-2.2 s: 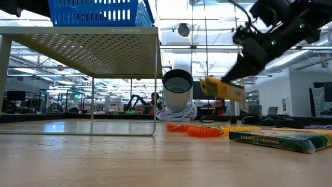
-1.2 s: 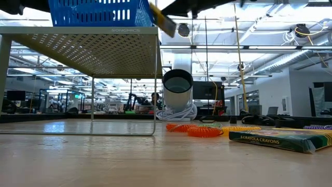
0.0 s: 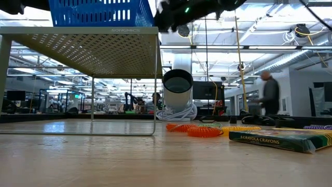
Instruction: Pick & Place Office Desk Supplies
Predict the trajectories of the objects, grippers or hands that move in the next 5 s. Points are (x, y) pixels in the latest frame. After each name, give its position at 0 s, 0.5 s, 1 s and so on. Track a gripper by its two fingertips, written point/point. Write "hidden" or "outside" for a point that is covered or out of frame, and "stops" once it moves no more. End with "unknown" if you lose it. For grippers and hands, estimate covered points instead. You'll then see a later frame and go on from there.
yellow and green Crayola crayon box: (286, 139) (286, 139) (286, 139) (286, 139) (286, 140) (285, 140) (275, 133) (253, 105) (232, 46) (223, 18) (218, 1)
yellow coil keychain: (240, 131) (240, 131) (240, 131) (240, 131) (240, 131) (240, 131) (236, 131) (228, 130) (228, 126) stops
robot's left gripper: (119, 14)/(121, 9) (119, 15)/(121, 10) (119, 15)/(121, 9) (120, 15)/(121, 9) (120, 16)/(122, 10) (124, 23)/(126, 18) (125, 22)/(127, 16) (125, 20)/(127, 14) outside outside outside
robot's right gripper: (147, 25)/(150, 27) outside (283, 47)/(270, 64) (292, 97)/(290, 112) (296, 121)/(293, 132) (308, 149)/(304, 156) (297, 155)/(297, 155) (248, 77)/(248, 77) (242, 16)/(242, 16) outside outside

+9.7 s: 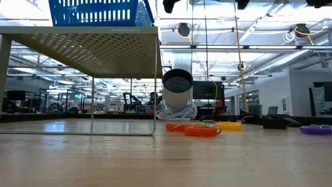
yellow and green Crayola crayon box: hidden (205, 6) (202, 8) (202, 10) (201, 8) (171, 6) hidden hidden hidden hidden hidden
robot's left gripper: outside outside (204, 0)/outside outside outside outside (143, 18)/(144, 17) (139, 30)/(140, 28) (138, 32)/(141, 28) (134, 35)/(143, 23) (131, 34)/(141, 23)
robot's right gripper: outside (208, 7)/(208, 8) (204, 12)/(204, 14) (206, 13)/(206, 14) (206, 13)/(205, 15) (221, 2)/(217, 11) (222, 4)/(218, 11) stops

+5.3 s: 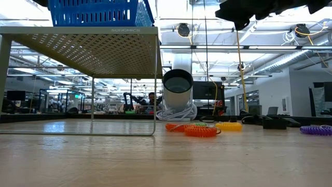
robot's left gripper: (129, 39)/(140, 29) (132, 31)/(142, 18) (127, 42)/(138, 32) (129, 40)/(140, 28) (135, 40)/(146, 31) (125, 36)/(138, 28) (142, 26)/(148, 23) (138, 4)/(138, 4) (102, 4)/(102, 4) (99, 6)/(99, 6) (104, 13)/(104, 11)
robot's right gripper: (221, 6)/(218, 12) (221, 4)/(217, 11) outside/(215, 4) (210, 4)/(208, 10) (208, 7)/(207, 13) (209, 9)/(207, 14) (209, 9)/(207, 14) (224, 14)/(222, 20) (226, 45)/(228, 47) (225, 93)/(228, 93) (224, 113)/(226, 113)

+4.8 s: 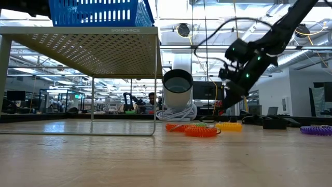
black curved band: (222, 119) (222, 119) (222, 119) (222, 119) (222, 119) (221, 116) (210, 86) hidden hidden hidden hidden
robot's left gripper: (102, 11)/(102, 10) (105, 16)/(105, 14) (106, 22)/(107, 21) (113, 29)/(113, 28) (115, 32)/(116, 31) (116, 29)/(116, 27) (125, 18)/(126, 12) outside outside (181, 6)/outside outside
robot's right gripper: (223, 107)/(225, 107) (225, 119)/(227, 118) (227, 123)/(227, 123) (219, 98)/(219, 97) (222, 117)/(223, 116) (226, 116)/(226, 116) (201, 41)/(201, 41) outside outside outside outside

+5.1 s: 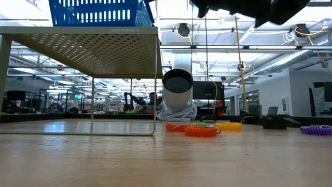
black curved band: (209, 119) (209, 119) (209, 119) (209, 119) (209, 119) (209, 119) (210, 119) (208, 99) (200, 35) (179, 16) (154, 11)
robot's left gripper: outside (135, 21)/(134, 21) (137, 28)/(138, 22) (129, 16)/(128, 5) (120, 19)/(120, 8) (123, 22)/(123, 12) (126, 29)/(126, 20) (133, 28)/(134, 18) (140, 14)/(141, 1) (173, 9)/outside (186, 13)/outside
robot's right gripper: outside outside outside (217, 3)/(212, 11) (217, 66)/(218, 67) (210, 111)/(212, 110) (212, 119)/(212, 119) (206, 98)/(206, 98) (199, 35)/(199, 35) (185, 18)/(185, 18) (183, 12)/(183, 12)

